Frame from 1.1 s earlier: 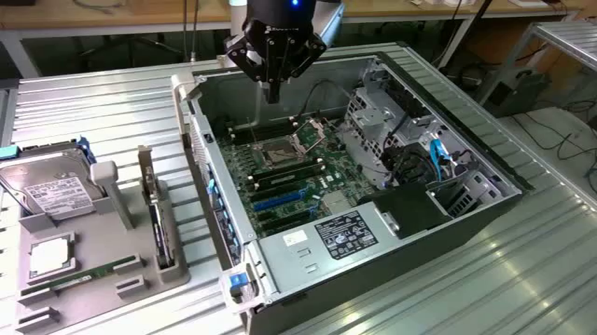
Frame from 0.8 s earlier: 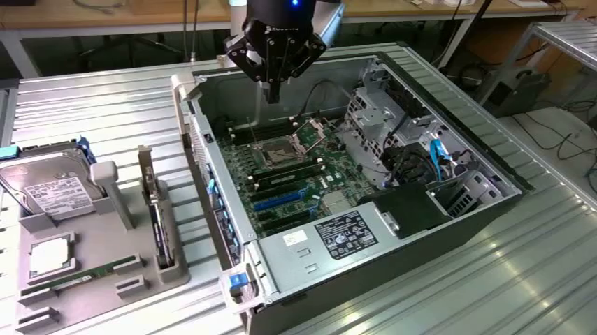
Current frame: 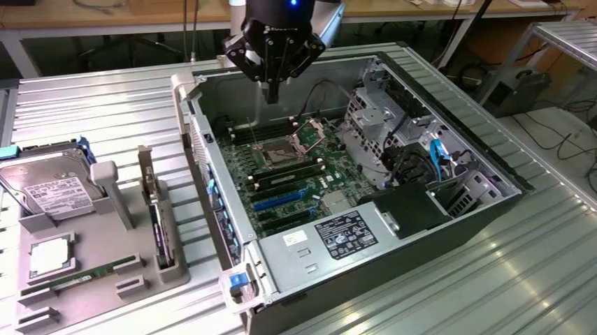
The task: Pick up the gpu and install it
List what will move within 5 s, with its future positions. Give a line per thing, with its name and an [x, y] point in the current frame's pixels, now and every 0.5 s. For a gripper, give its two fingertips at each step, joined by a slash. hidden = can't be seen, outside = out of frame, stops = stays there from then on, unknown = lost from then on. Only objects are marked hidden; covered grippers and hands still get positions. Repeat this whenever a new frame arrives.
gripper: [271, 100]/[271, 100] [263, 107]/[263, 107] [253, 114]/[252, 114] [229, 126]/[228, 127] [213, 135]/[212, 135] [192, 146]/[191, 146] [165, 159]/[164, 160] [147, 168]/[147, 168] stops

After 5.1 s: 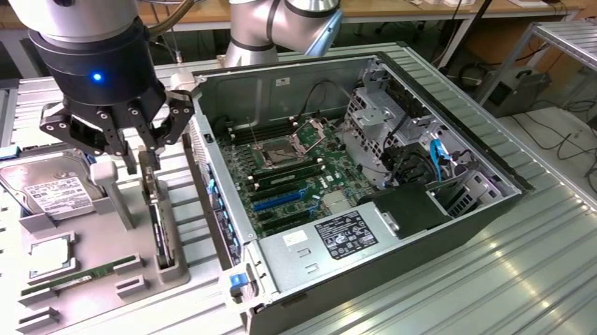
gripper: [154, 167]/[139, 170] [161, 166]/[132, 171] [163, 174]/[134, 179] [161, 180]/[132, 185] [158, 186]/[131, 192] [160, 191]/[133, 196] [161, 195]/[135, 201] [163, 200]/[137, 206] [165, 205]/[139, 211] [167, 209]/[142, 214] [168, 213]/[144, 218]

